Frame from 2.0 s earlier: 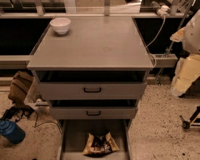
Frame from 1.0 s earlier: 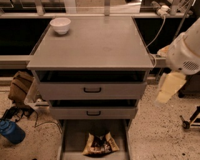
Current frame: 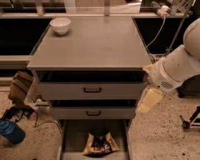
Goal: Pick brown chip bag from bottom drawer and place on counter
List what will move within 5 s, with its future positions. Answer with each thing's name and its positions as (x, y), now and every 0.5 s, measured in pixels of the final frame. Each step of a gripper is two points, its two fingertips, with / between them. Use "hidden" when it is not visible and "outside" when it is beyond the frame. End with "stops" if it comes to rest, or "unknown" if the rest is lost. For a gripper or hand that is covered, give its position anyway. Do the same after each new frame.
robot gripper: (138, 114)/(143, 68) (116, 133)/(125, 89) (109, 139)/(118, 95) (100, 150)/(108, 108) (89, 159)/(97, 123) (90, 159)/(99, 125) (91, 159)/(101, 127) (91, 159)/(102, 127) (90, 158)/(103, 127) (90, 157)/(104, 127) (90, 158)/(104, 129)

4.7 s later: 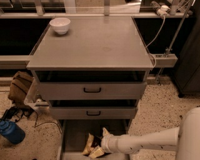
brown chip bag: (100, 145) (100, 145) (100, 145) (100, 145) (100, 145) (100, 146) (99, 148) (99, 147) (100, 137) (101, 133) (102, 128)
robot gripper: (90, 157)/(103, 128) (90, 158)/(104, 130) (91, 158)/(104, 132) (91, 159)/(104, 135) (92, 159)/(105, 138) (91, 157)/(103, 141) (92, 155)/(101, 145) (94, 151)/(102, 144) (97, 142)/(106, 136) (100, 139)/(107, 132) (100, 133)/(108, 127)

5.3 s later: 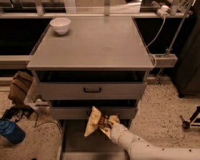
brown chip bag: (102, 122) (101, 114) (100, 106) (98, 90) (96, 76) (95, 63) (94, 50) (97, 47) (100, 44) (99, 42) (99, 42)
robot gripper: (99, 128)/(108, 121) (98, 120)/(107, 112) (97, 112)/(107, 104) (94, 98)/(104, 88) (92, 84)/(102, 74) (91, 71)/(101, 60) (90, 58)/(100, 47) (91, 56)/(100, 45) (93, 53)/(101, 44) stops

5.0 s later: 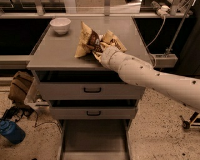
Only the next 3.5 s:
brown chip bag: (99, 42) (100, 42) (103, 41) stops
robot gripper: (93, 52)/(100, 43) (91, 56)/(102, 41) (89, 59)/(111, 31) (89, 60)/(111, 31) (87, 61)/(109, 31) (88, 63)/(109, 31) (90, 64)/(114, 32) (126, 65)/(163, 26)

